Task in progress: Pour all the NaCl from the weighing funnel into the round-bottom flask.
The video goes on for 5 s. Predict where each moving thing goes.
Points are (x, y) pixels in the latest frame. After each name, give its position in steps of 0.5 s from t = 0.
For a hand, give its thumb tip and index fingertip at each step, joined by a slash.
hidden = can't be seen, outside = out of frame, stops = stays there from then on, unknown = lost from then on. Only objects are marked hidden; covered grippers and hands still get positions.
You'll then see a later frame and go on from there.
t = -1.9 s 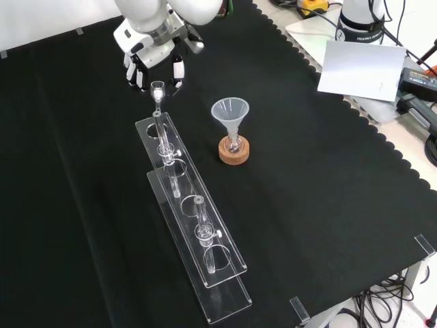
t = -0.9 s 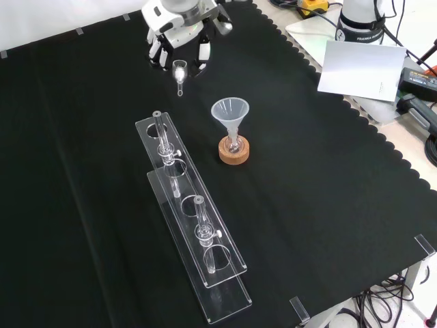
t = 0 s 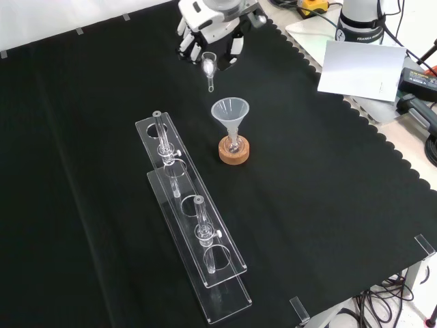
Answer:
glass weighing funnel: (210, 68) (224, 67) (227, 72) (227, 75) (228, 76) (231, 73) (228, 66) (222, 70) (223, 73) (225, 76) (225, 79)
five-fingered robot hand: (225, 66)/(197, 64) (239, 64)/(212, 63) (242, 69)/(215, 68) (241, 71)/(216, 71) (241, 72)/(215, 72) (245, 70)/(218, 70) (242, 63)/(216, 62) (236, 65)/(211, 66) (237, 68)/(212, 69) (238, 70)/(214, 72) (238, 72)/(213, 74)

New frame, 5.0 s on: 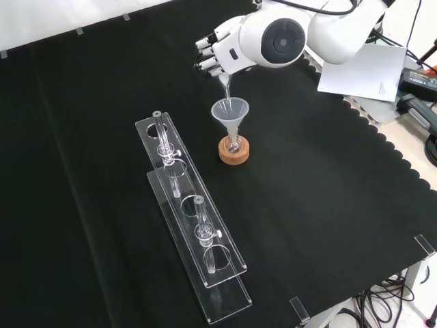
five-fingered robot hand: (238, 72)/(213, 74) (237, 72)/(212, 74) (238, 73)/(214, 76) (238, 74)/(214, 78) (239, 75)/(214, 80) (240, 76)/(216, 83) (241, 78)/(216, 84) (239, 77)/(215, 84) (237, 75)/(213, 82) (236, 73)/(212, 79) (234, 70)/(210, 73)

